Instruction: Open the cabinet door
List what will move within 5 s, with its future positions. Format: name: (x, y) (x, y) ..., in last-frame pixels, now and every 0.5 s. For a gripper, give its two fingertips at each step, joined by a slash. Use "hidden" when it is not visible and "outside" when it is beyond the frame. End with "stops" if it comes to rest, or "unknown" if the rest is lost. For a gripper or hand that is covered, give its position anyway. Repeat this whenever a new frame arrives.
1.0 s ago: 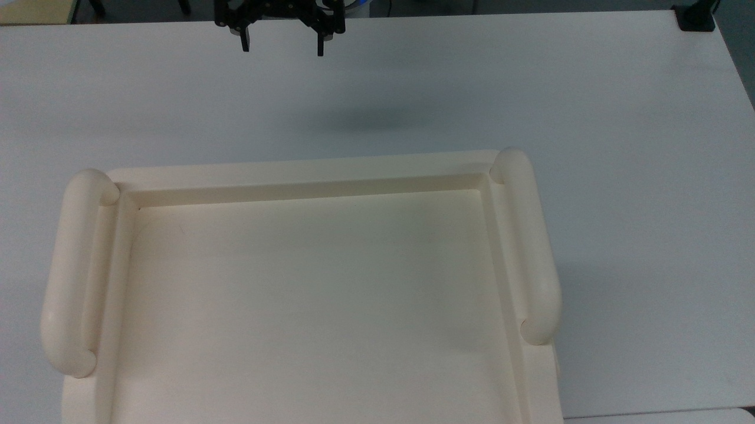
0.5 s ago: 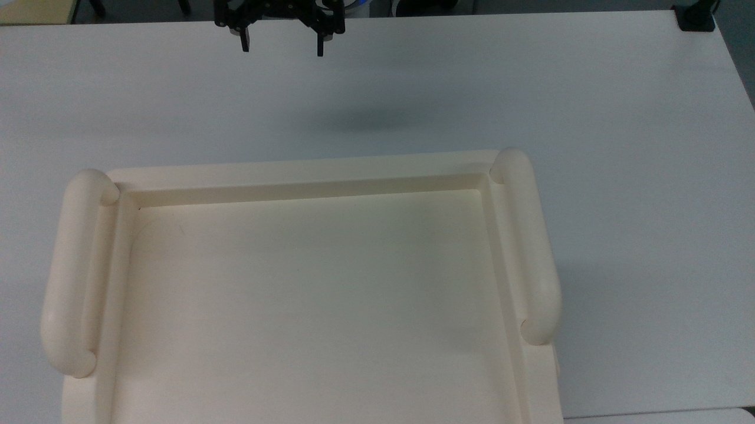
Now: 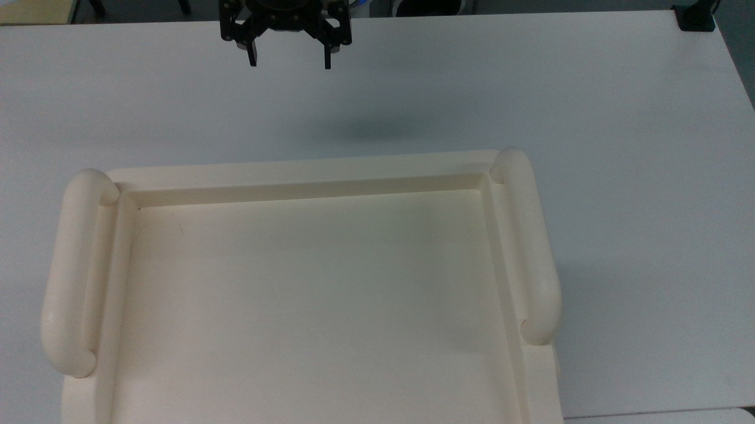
cream cabinet door: hidden hidden hidden hidden hidden hidden (307, 185) (295, 160) (270, 136) (246, 121) (228, 117)
gripper: (259, 63)/(326, 66) (298, 112)/(371, 110) (356, 156)/(437, 149) (366, 193)/(449, 185) (397, 212)/(449, 206) (422, 211)/(435, 210) (412, 174)/(425, 173) (337, 82)/(392, 80) outside (313, 36)/(395, 30) (265, 52)/(342, 51)

